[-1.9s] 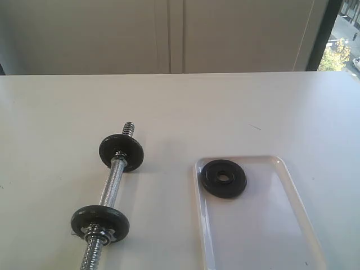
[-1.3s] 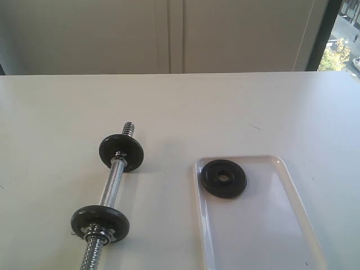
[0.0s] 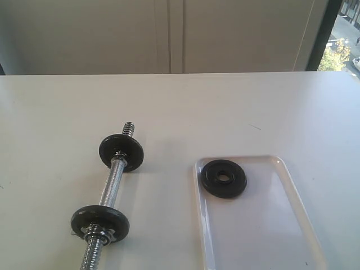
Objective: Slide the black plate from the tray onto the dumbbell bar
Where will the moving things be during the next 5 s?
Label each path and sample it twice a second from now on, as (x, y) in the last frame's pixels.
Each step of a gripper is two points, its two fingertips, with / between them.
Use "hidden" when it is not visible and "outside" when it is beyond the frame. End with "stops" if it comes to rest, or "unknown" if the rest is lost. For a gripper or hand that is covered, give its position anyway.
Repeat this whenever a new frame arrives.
chrome dumbbell bar with plates: (109, 194) (109, 194) (109, 194) (109, 194) (109, 194) (109, 194) (109, 194) (109, 194) (109, 194) (102, 195) (101, 194)
robot's left gripper: outside outside outside (33, 162)/(35, 162) (123, 154)/(125, 154) (108, 161)/(135, 164) (103, 169)/(131, 173) (107, 175)/(135, 178) (114, 176)/(133, 178) (114, 175)/(131, 177) (107, 171)/(124, 174)

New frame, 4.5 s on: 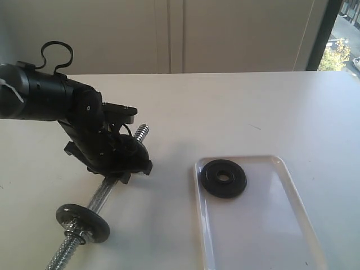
black weight plate: (223, 178) (223, 178) (223, 178) (223, 178) (223, 178) (223, 178) (223, 178) (223, 178) (223, 178) (227, 182) (226, 168)
robot's left gripper: (114, 175)/(131, 177) (107, 171)/(124, 174) (109, 171)/(125, 175) (111, 172)/(127, 177) stops
robot's right gripper: outside outside outside outside outside (272, 153)/(272, 153) (216, 188)/(248, 160) (210, 190)/(242, 161) (208, 197)/(240, 169) (211, 200)/(241, 175) (220, 185)/(254, 161)

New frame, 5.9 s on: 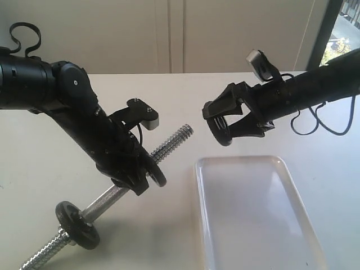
black weight plate: (218, 124) (198, 122) (196, 119) (198, 115) (196, 118) (193, 122) (188, 122) (184, 120) (177, 121) (170, 129) (165, 134)
chrome dumbbell bar with plates: (107, 199) (107, 199) (108, 199) (108, 199) (108, 199) (108, 198) (108, 196) (108, 193) (108, 191) (112, 188) (115, 187)
robot's left gripper: (136, 178)/(147, 187) (137, 178)/(148, 188) (137, 178)/(148, 188) (138, 177)/(149, 187) (138, 176)/(149, 186) (138, 176)/(150, 185) (140, 172)/(152, 182) (140, 169)/(152, 178) (138, 166)/(151, 174) (146, 157)/(159, 164) (146, 156)/(159, 164)
robot's right gripper: (203, 115)/(223, 132) (181, 110)/(201, 131) (174, 112)/(193, 134) (183, 103)/(202, 125) (182, 108)/(201, 129) (175, 113)/(196, 133) (169, 115)/(190, 135) (166, 111)/(187, 133) (158, 108)/(180, 130) (146, 122)/(169, 143) (144, 120)/(169, 143)

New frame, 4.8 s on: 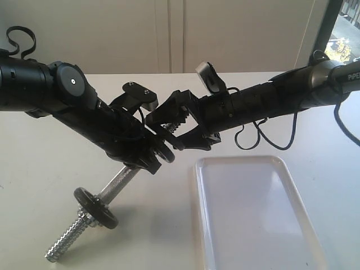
black weight plate: (165, 134) (165, 134) (159, 134) (153, 134) (145, 141) (142, 138) stops
robot's left gripper: (146, 156)/(159, 164) (147, 157)/(159, 164) (147, 158)/(159, 165) (143, 154)/(157, 159) (135, 161)/(150, 162) (131, 160)/(146, 159) (130, 160)/(145, 160) (122, 153)/(146, 155) (83, 139)/(109, 145) (25, 115)/(28, 116) outside
robot's right gripper: (145, 121)/(169, 143) (151, 118)/(175, 142) (167, 99)/(186, 127) (185, 92)/(201, 120) (185, 92)/(201, 120) (185, 92)/(201, 120) (185, 92)/(201, 120) (185, 92)/(201, 120) (186, 95)/(201, 122) (205, 90)/(205, 90) (289, 24)/(289, 24)

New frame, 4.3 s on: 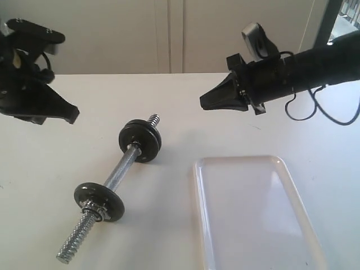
robot's left gripper: (44, 120)/(46, 120) outside outside outside outside outside outside outside outside outside outside
robot's right gripper: (200, 105)/(200, 106) (260, 53)/(260, 53) (298, 11)/(298, 11) stops

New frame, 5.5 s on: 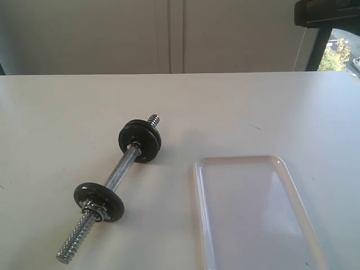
robot's right gripper: (298, 12)/(298, 12) (298, 12)/(298, 12) outside outside outside outside outside outside outside outside outside

